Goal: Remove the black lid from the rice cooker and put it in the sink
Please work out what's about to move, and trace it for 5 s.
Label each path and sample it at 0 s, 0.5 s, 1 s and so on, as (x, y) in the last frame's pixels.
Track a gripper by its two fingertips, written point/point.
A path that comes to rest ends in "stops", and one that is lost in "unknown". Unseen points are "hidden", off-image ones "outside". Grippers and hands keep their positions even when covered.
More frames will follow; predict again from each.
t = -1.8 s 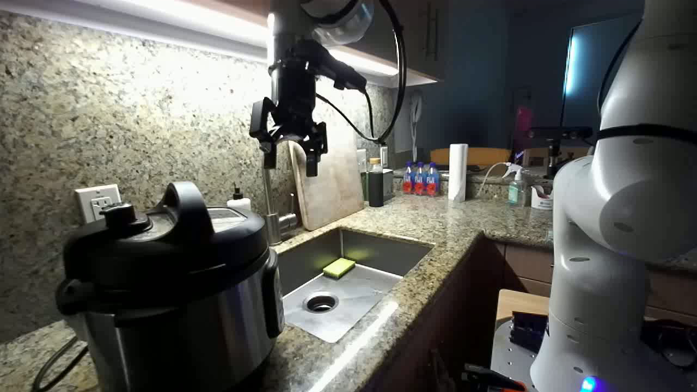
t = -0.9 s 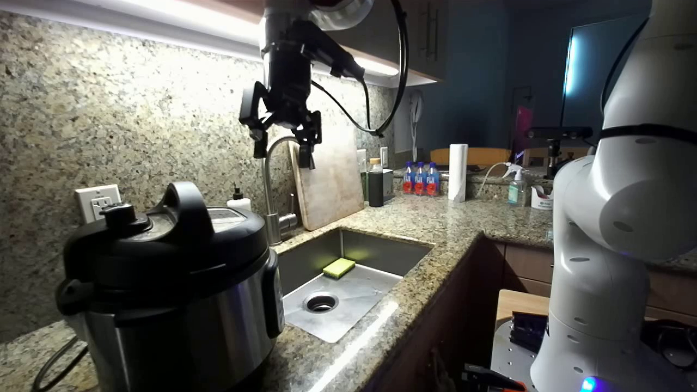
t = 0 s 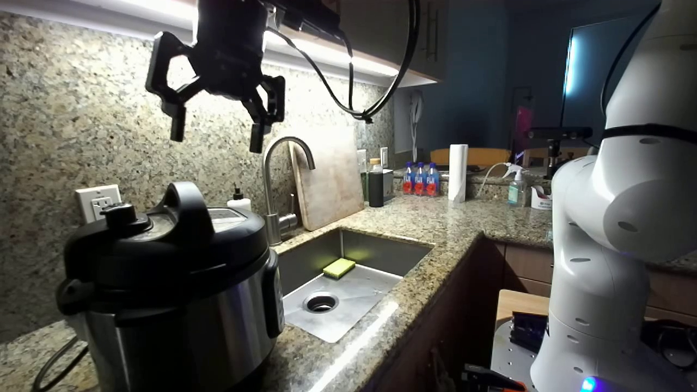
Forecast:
black cooker lid: (167, 247) (167, 247) (167, 247) (167, 247) (167, 247) (167, 247) (167, 247) (163, 245) (160, 235) (157, 216) (157, 199)
gripper: (253, 153)/(181, 143) (230, 150)/(151, 146) (209, 169)/(126, 169) (214, 181)/(139, 182) (220, 189)/(148, 192) (215, 202)/(164, 206) (204, 216)/(183, 218) (193, 219)/(185, 220) (183, 210)/(175, 211) (180, 189)/(171, 189) (177, 174)/(168, 174)

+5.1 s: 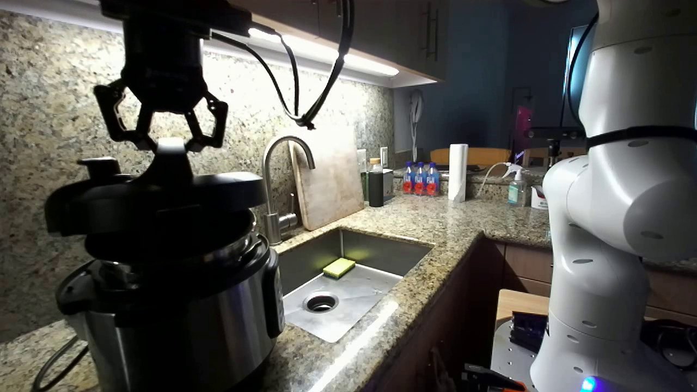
black cooker lid: (157, 197) (163, 193) (181, 186) (234, 173) (276, 171) (306, 176) (325, 182) (332, 187) (337, 191) (337, 200) (335, 215)
gripper: (177, 173)/(167, 173) (180, 172)/(171, 171) (198, 171)/(190, 170) (226, 152)/(219, 150) (262, 150)/(256, 149) (295, 160)/(290, 159) (317, 167)/(312, 166) (324, 174)/(320, 173) (324, 176)/(320, 176) (324, 186)/(322, 186) (323, 200)/(320, 200)

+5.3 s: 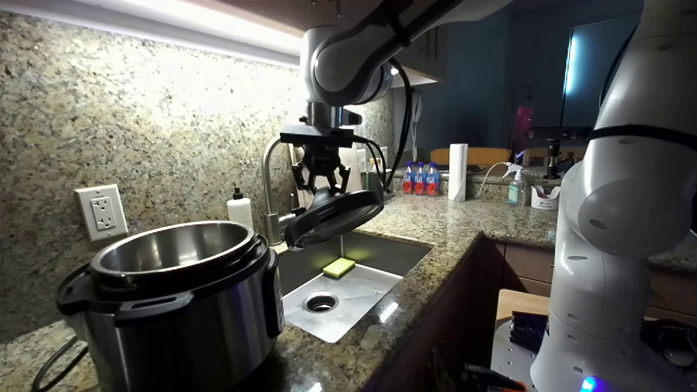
black cooker lid: (333, 219) (337, 227) (341, 236) (344, 244) (344, 254) (338, 266) (338, 275) (341, 279) stops
gripper: (323, 206)/(320, 205) (327, 215)/(324, 214) (333, 222)/(331, 222) (339, 233)/(336, 233) (338, 243)/(336, 243) (330, 254)/(328, 254) (330, 263)/(328, 263) (336, 266)/(334, 266) stops

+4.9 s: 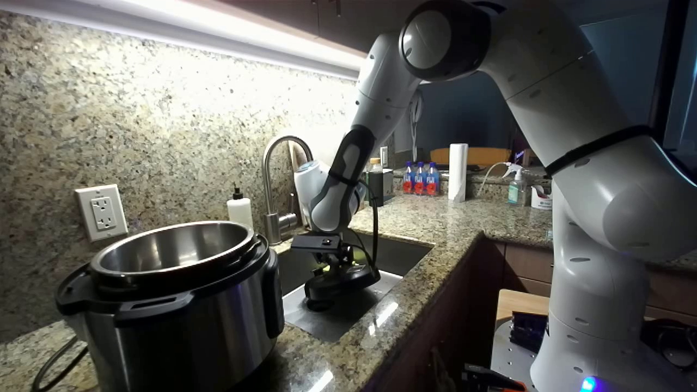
gripper: (339, 270)/(337, 270) (340, 272)/(338, 272) (347, 276)/(333, 275) (351, 268)/(326, 269) (348, 257)/(322, 258) (352, 252)/(324, 253) (362, 244)/(333, 250) (374, 236)/(348, 247) (381, 229)/(359, 243) stops

